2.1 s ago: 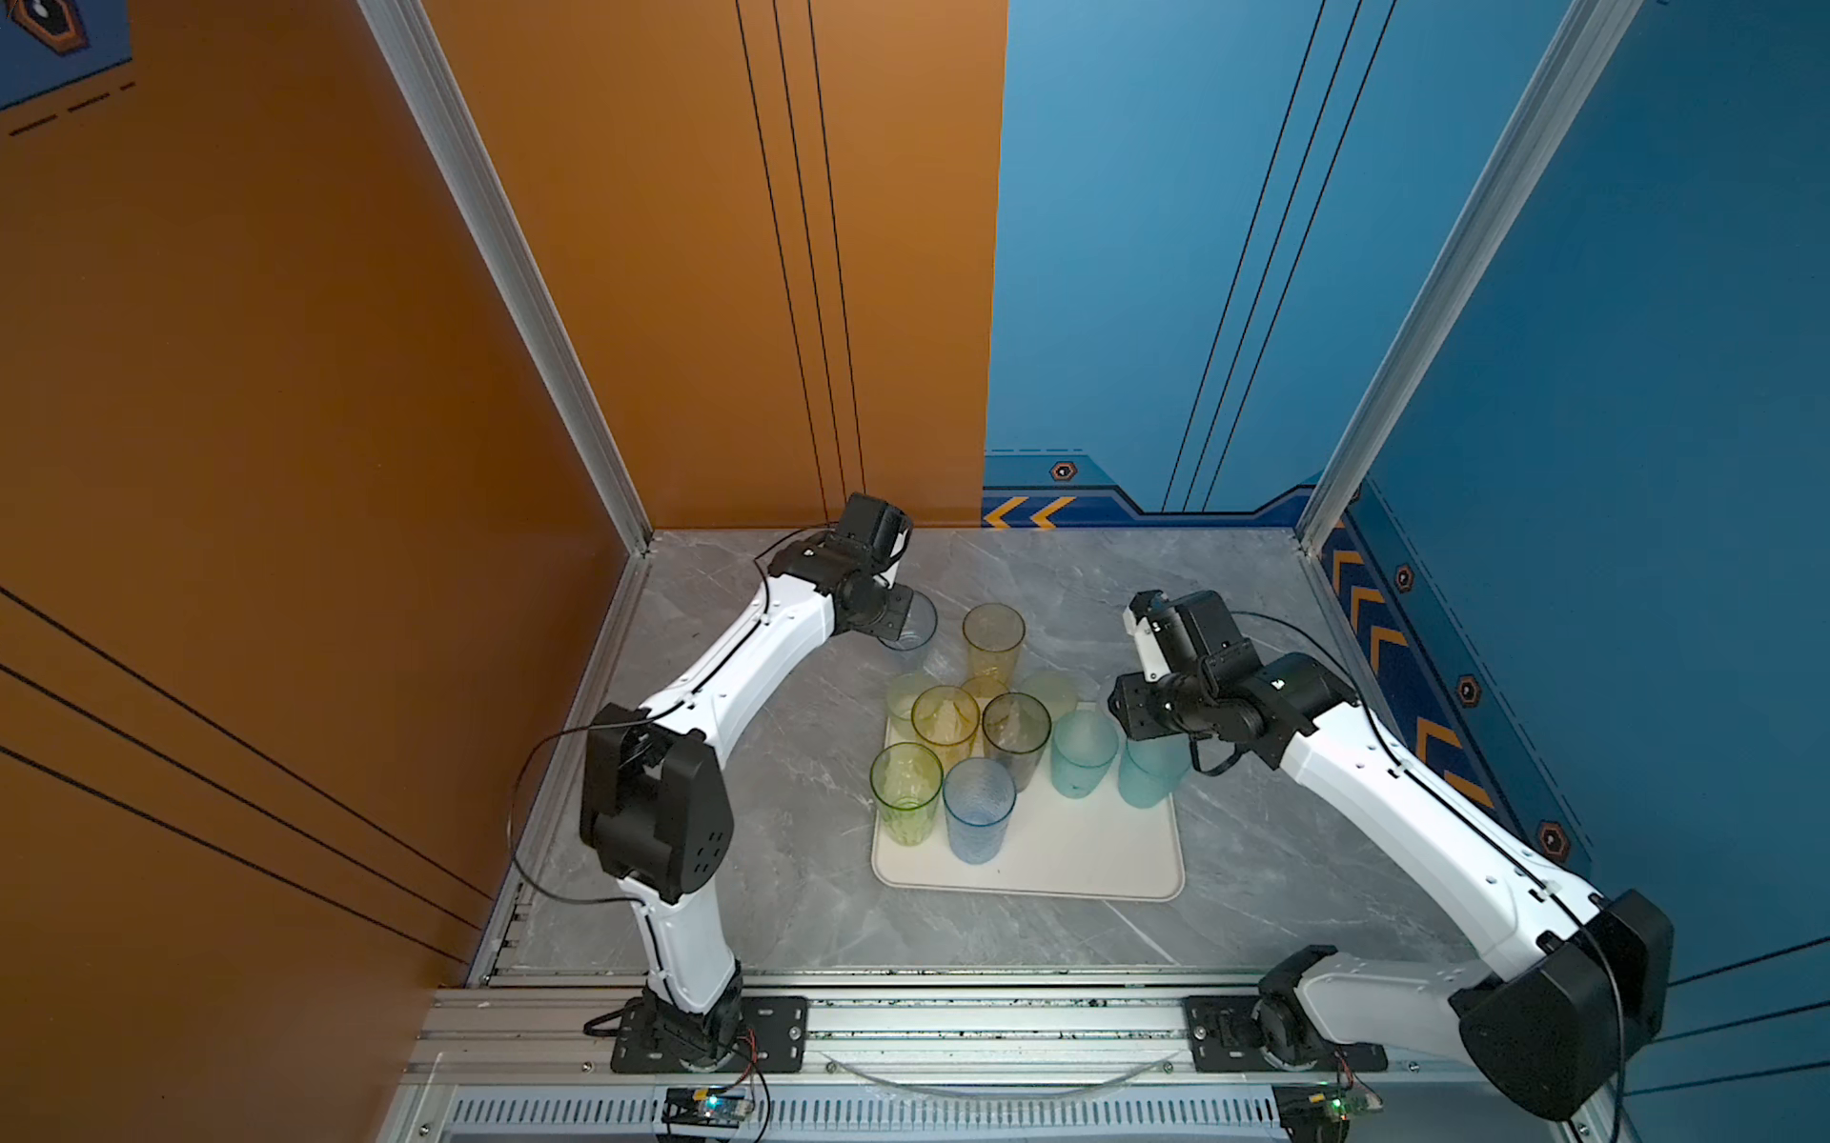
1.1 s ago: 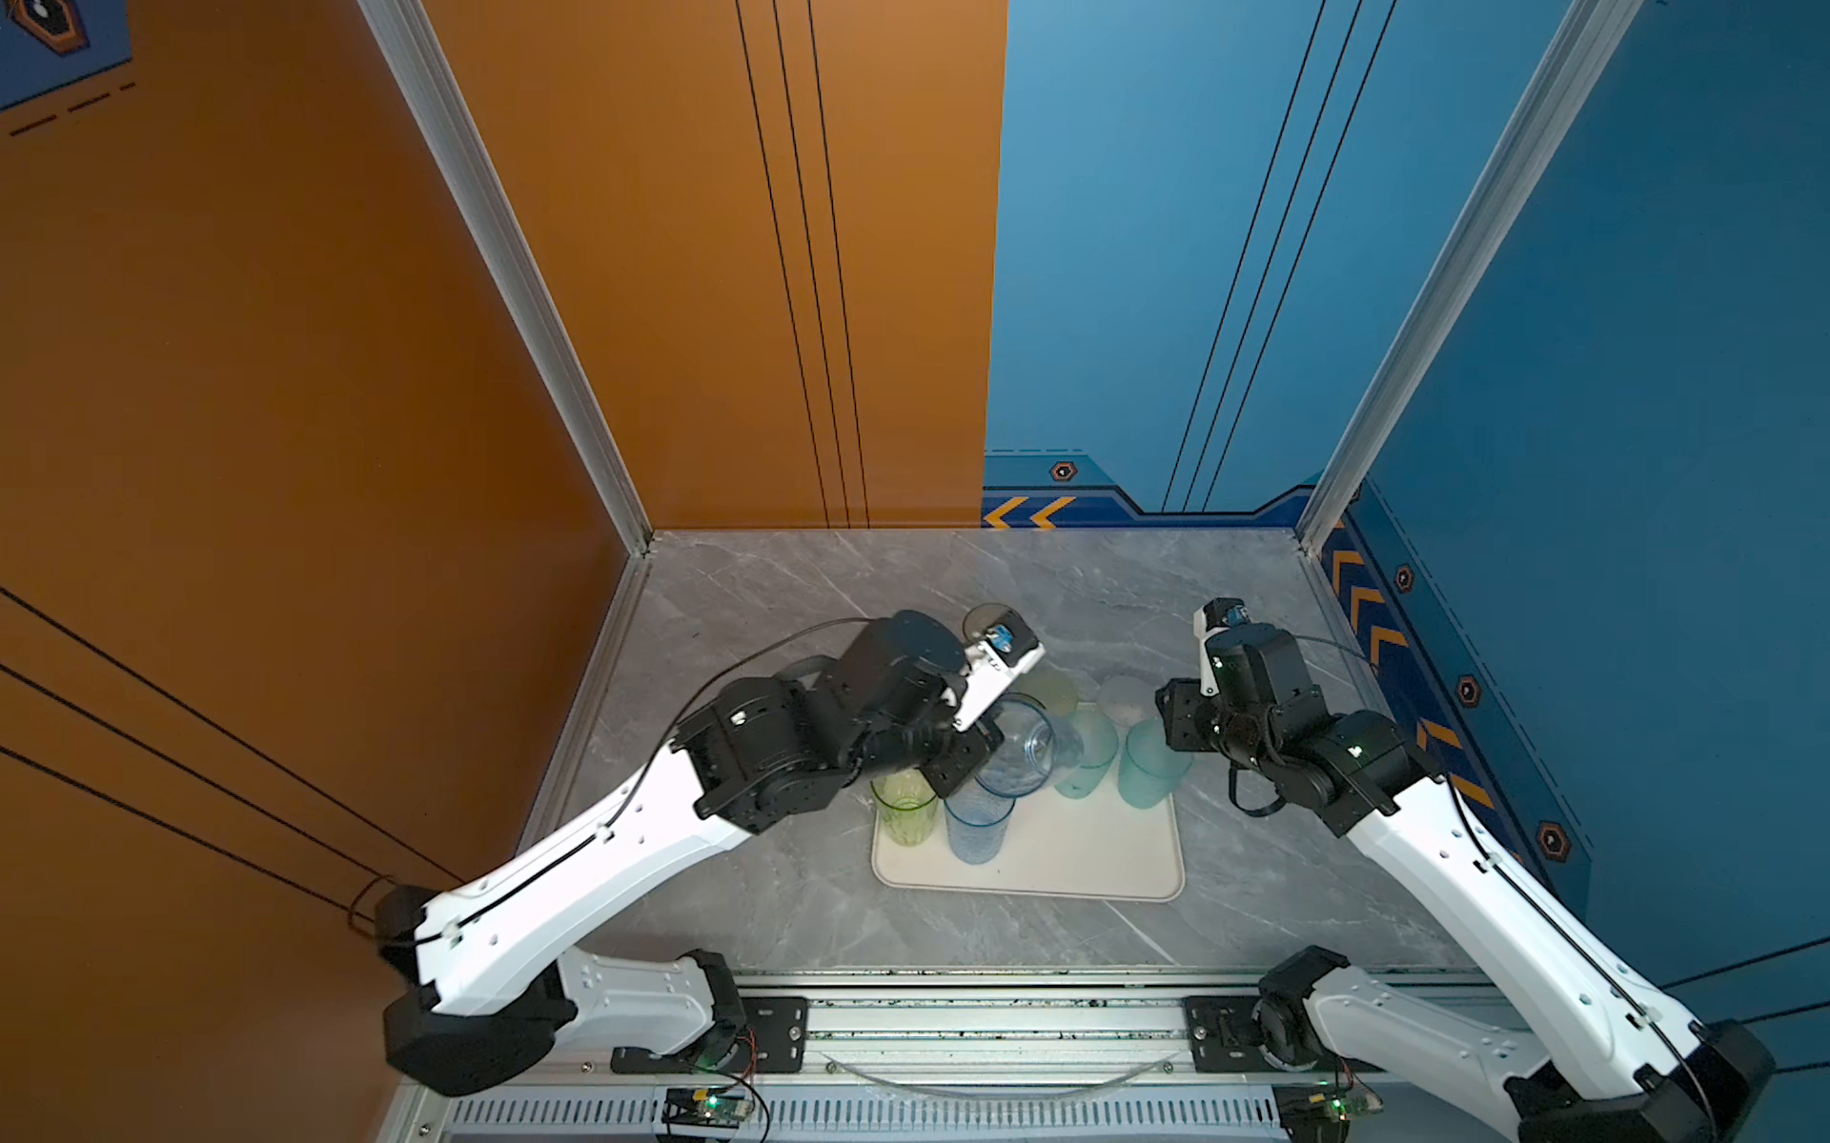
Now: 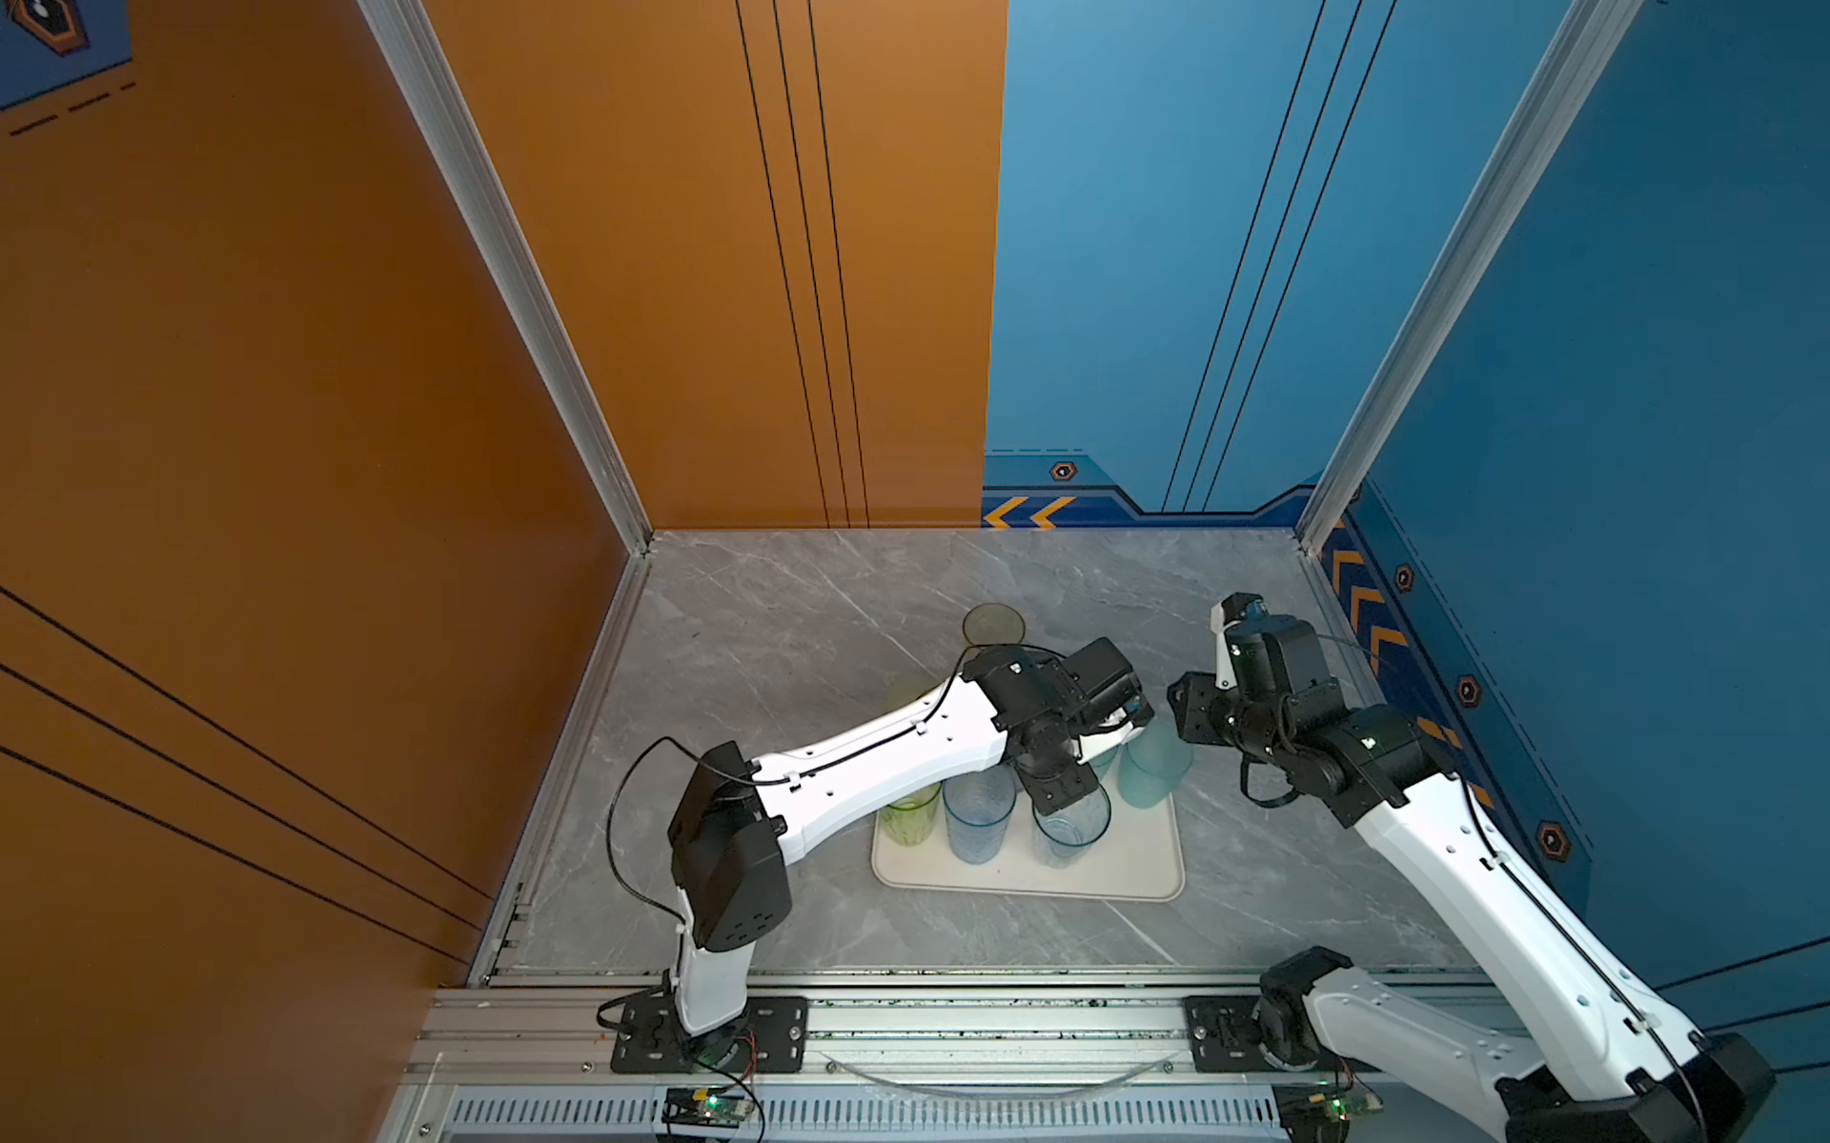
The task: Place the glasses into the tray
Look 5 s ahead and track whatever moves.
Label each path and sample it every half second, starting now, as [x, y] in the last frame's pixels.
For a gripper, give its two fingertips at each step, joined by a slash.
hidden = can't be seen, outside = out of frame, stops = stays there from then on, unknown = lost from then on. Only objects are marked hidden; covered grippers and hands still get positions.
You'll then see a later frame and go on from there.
robot's left gripper: [1057, 777]/[1058, 781] [1050, 778]/[1052, 781] [1045, 776]/[1047, 779] [1045, 779]/[1047, 782] [1044, 777]/[1049, 785] [1044, 776]/[1050, 786] [1044, 761]/[1050, 770] [1006, 692]/[1014, 701] [802, 696]/[821, 699] [800, 697]/[818, 698] [796, 712]/[815, 712]
robot's right gripper: [1173, 693]/[1205, 696] [1167, 695]/[1198, 699] [1165, 695]/[1196, 698] [1165, 695]/[1196, 698] [1164, 696]/[1195, 699] [1162, 697]/[1193, 700] [1163, 697]/[1194, 700] [1163, 697]/[1194, 700] [1154, 674]/[1185, 677] [1110, 630]/[1140, 628] [1065, 617]/[1092, 612]

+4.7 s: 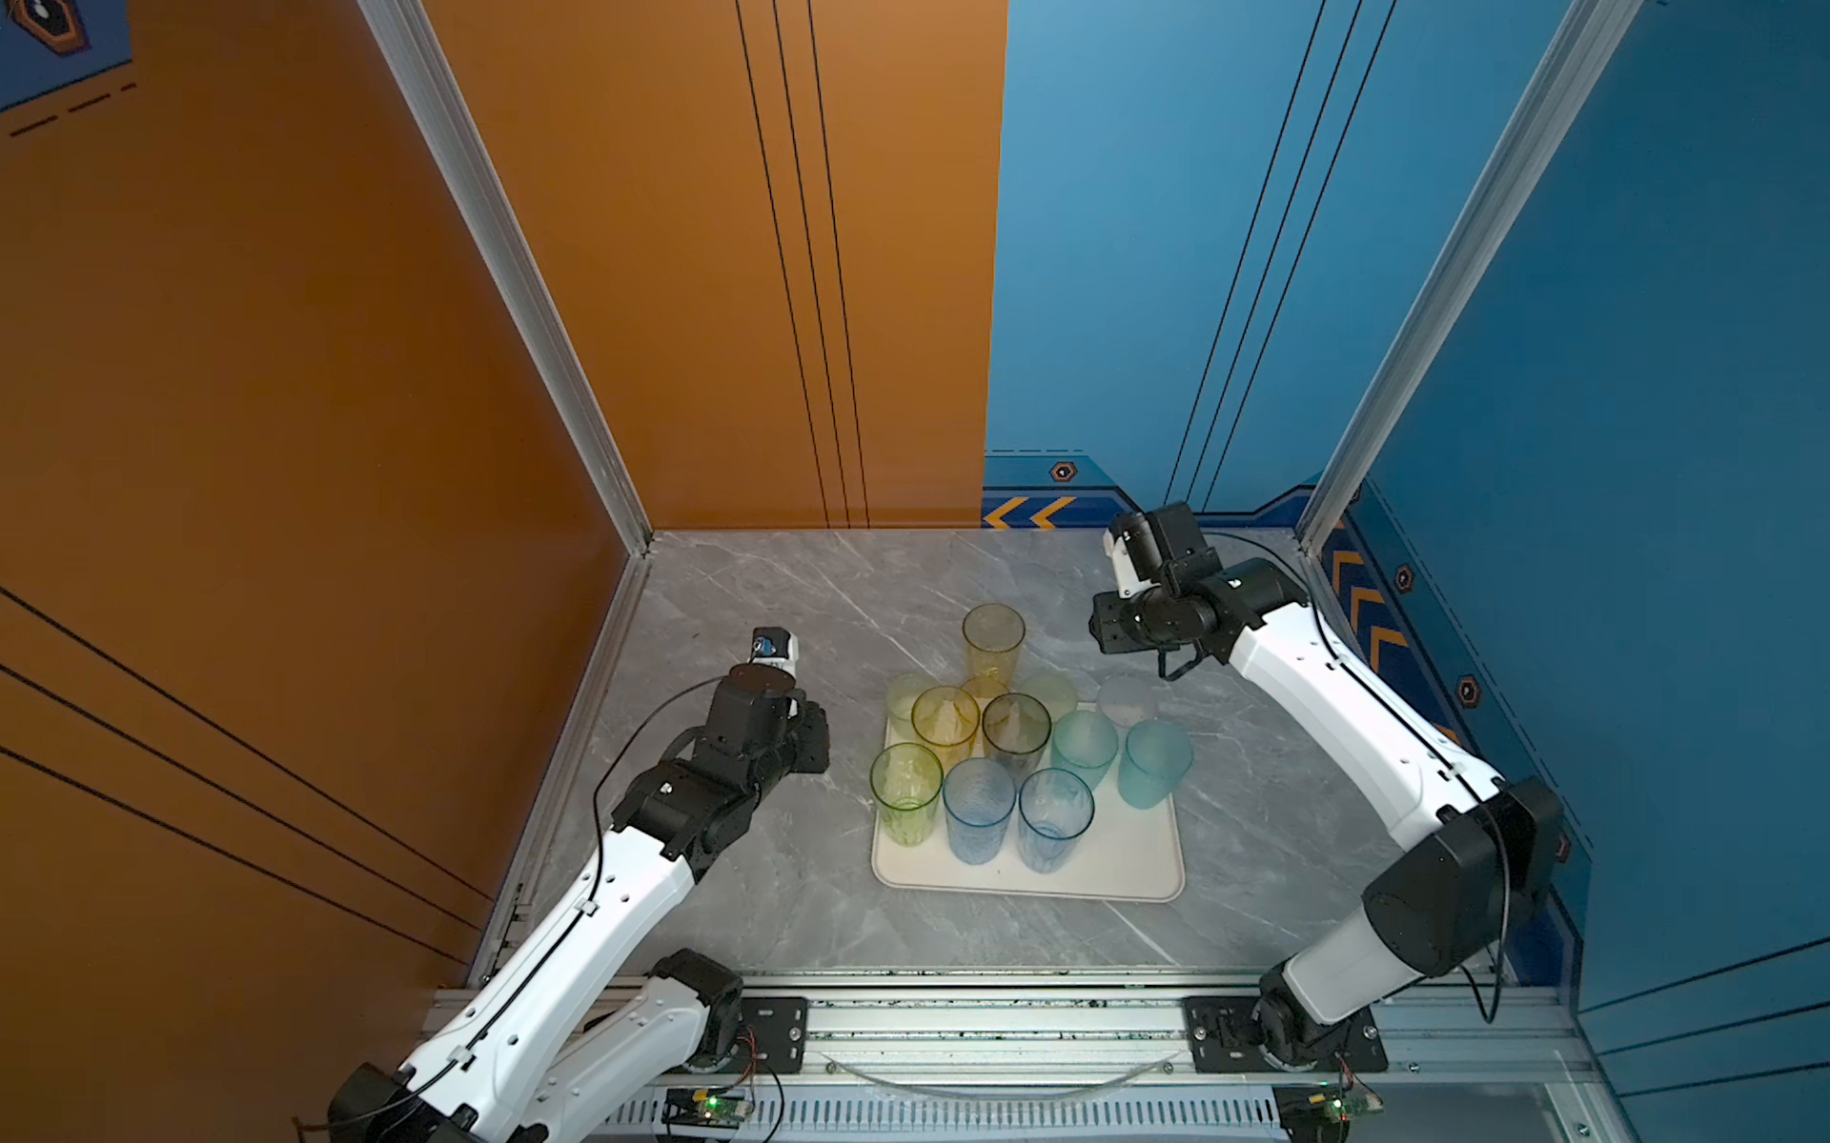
tall amber glass: [992, 646] [992, 646] [992, 646] [992, 646] [990, 646] [991, 644] [1017, 618] [1100, 604] [1196, 685] [1172, 783] [1165, 801]
robot's right gripper: [1094, 626]/[1123, 623] [1043, 615]/[1068, 610] [1024, 622]/[1043, 617] [1017, 630]/[1034, 625] [1013, 627]/[1022, 625] [1019, 622]/[1020, 622] [1045, 610]/[1046, 610] [1148, 576]/[1149, 576] [1256, 687]/[1259, 687] [1218, 779]/[1220, 779] [1208, 785]/[1210, 785]

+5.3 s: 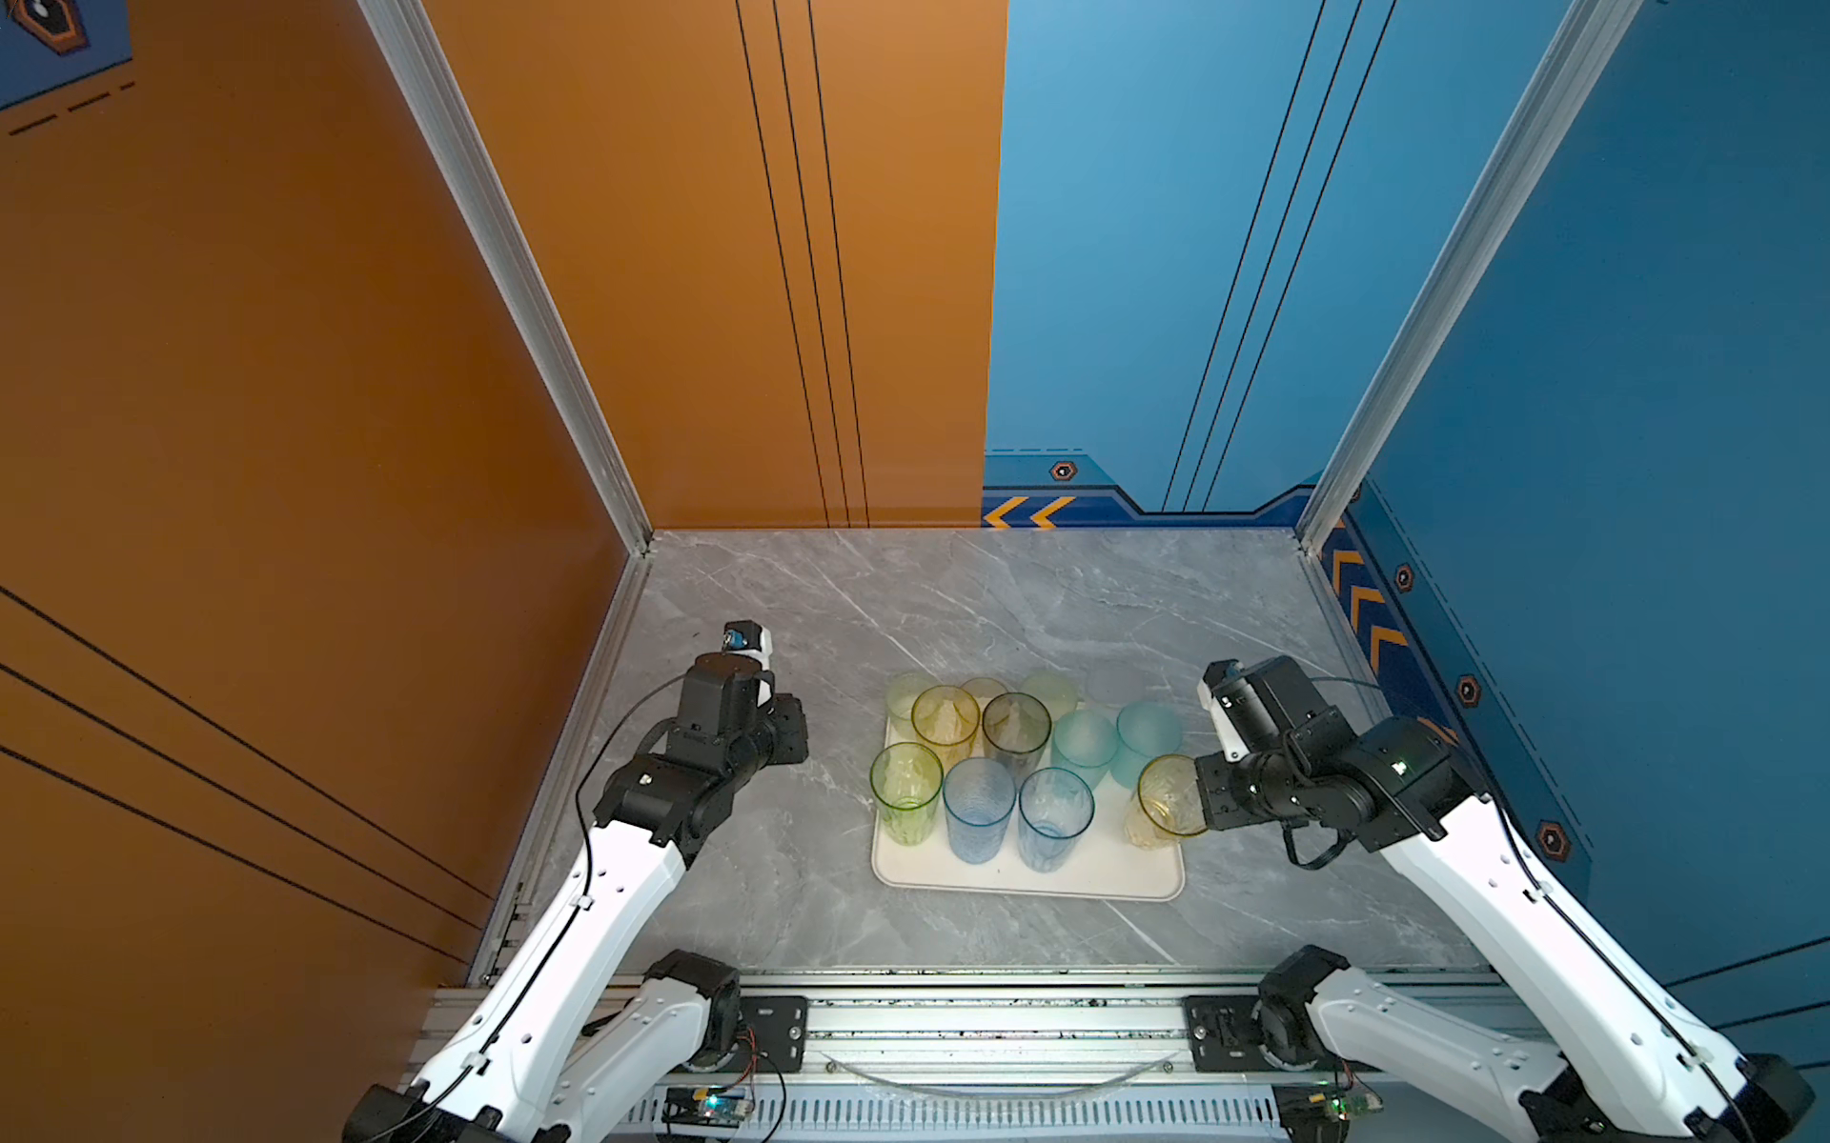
robot's right gripper: [1211, 787]/[1213, 787] [1215, 794]/[1217, 794] [1197, 799]/[1199, 799] [1181, 792]/[1183, 791] [1177, 796]/[1179, 796] [1179, 799]/[1180, 799] [1171, 799]/[1180, 798] [1166, 800]/[1184, 798] [1172, 786]/[1199, 784] [1189, 742]/[1229, 743] [1205, 690]/[1269, 702]

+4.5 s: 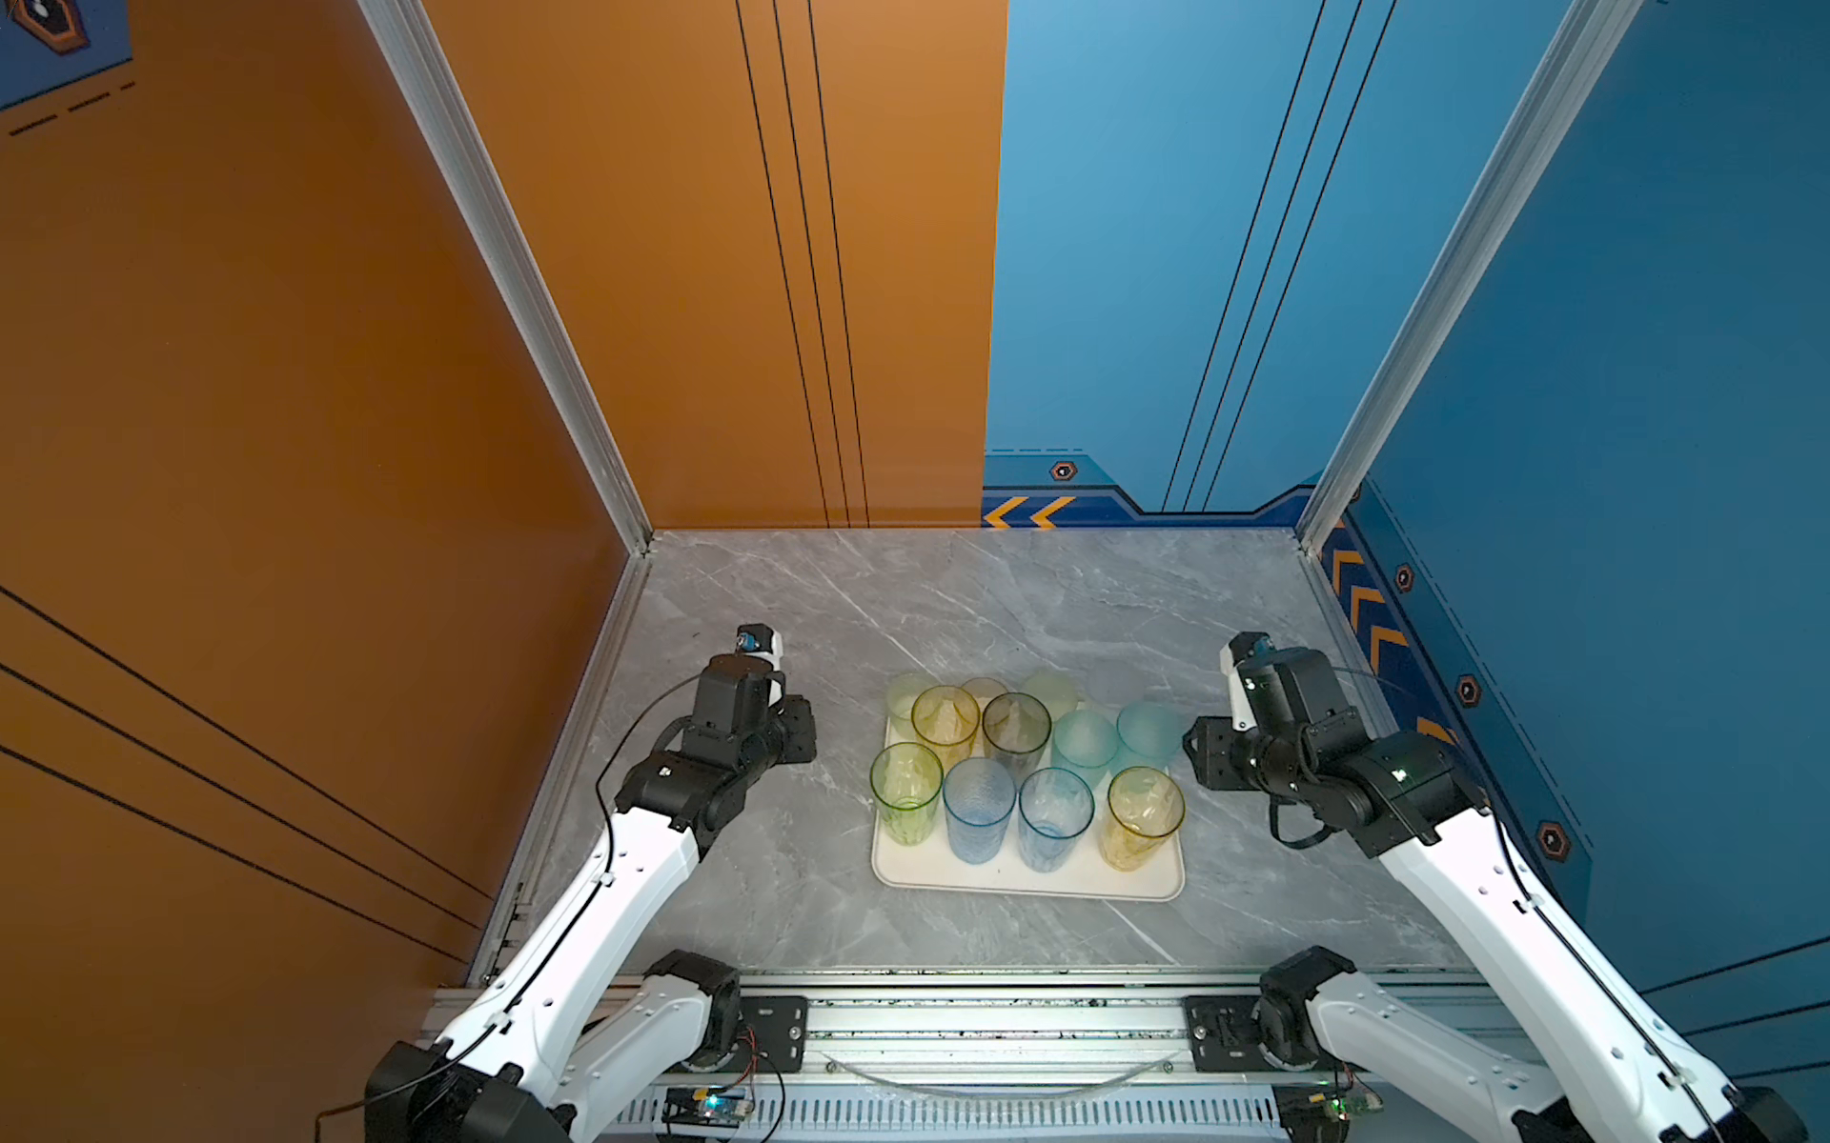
robot's left gripper: [786, 709]/[807, 707] [780, 688]/[807, 688] [730, 684]/[794, 679] [703, 720]/[776, 711] [714, 697]/[784, 692] stops
robot's right gripper: [1189, 742]/[1229, 743] [1205, 690]/[1269, 702] [1219, 676]/[1287, 695] [1201, 678]/[1278, 700] [1197, 683]/[1273, 705] [1218, 680]/[1294, 703] [1226, 684]/[1300, 707] [1216, 678]/[1290, 698] stops

